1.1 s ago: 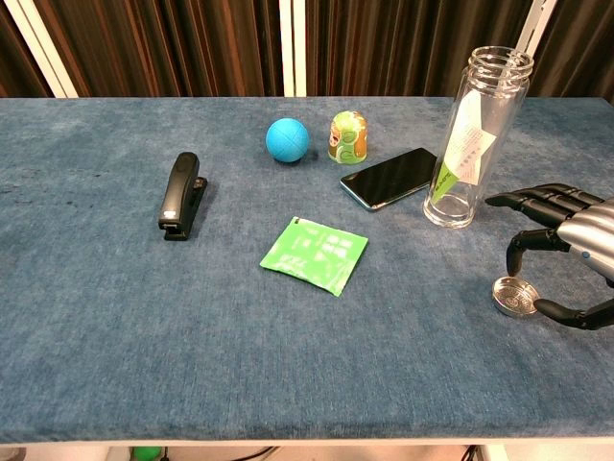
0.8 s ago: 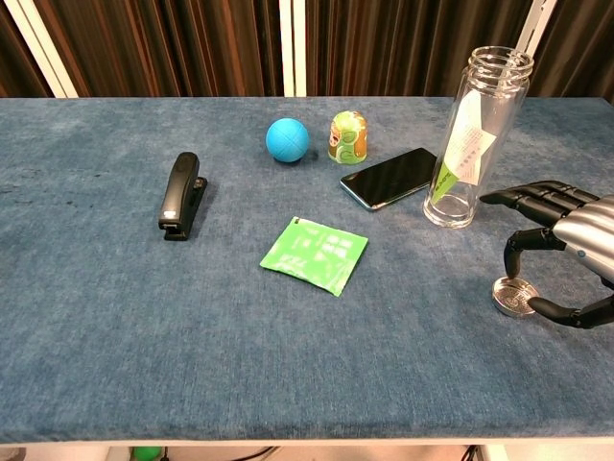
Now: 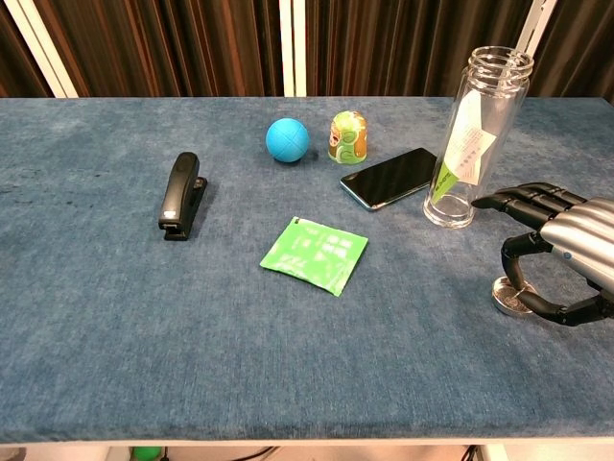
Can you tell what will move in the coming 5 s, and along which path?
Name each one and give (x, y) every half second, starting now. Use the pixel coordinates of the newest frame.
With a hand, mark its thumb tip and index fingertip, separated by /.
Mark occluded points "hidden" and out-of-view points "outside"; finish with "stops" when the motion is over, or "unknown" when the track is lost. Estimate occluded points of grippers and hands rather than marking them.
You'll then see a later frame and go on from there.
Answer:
round metal tea strainer: (514, 297) (518, 285) (539, 161) (530, 27) (518, 16) (519, 32) (513, 40) (504, 51) (500, 69) stops
right robot hand: (520, 295)/(520, 287) (523, 282)/(525, 276) (562, 158)/(554, 144) outside (518, 4)/(518, 0) (521, 15)/(521, 6) (513, 23)/(514, 14) (509, 29)/(509, 15) (528, 43)/(518, 10) (562, 61)/(537, 0) (551, 102)/(512, 56)

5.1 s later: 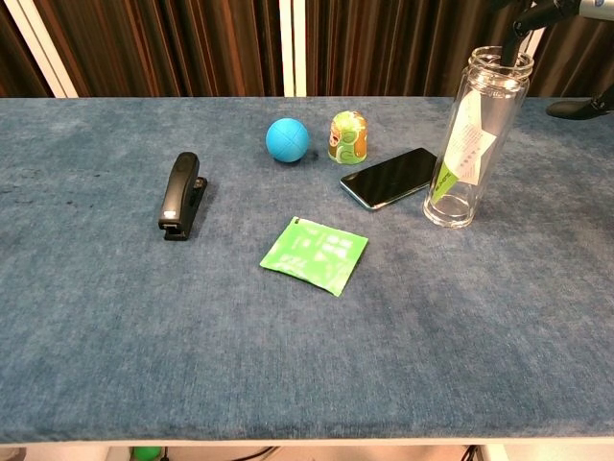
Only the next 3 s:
right robot hand: (549, 110)/(507, 67) (539, 117)/(499, 70) (532, 120)/(493, 66) (530, 122)/(491, 65) (530, 120)/(493, 64) (530, 115)/(493, 66) outside

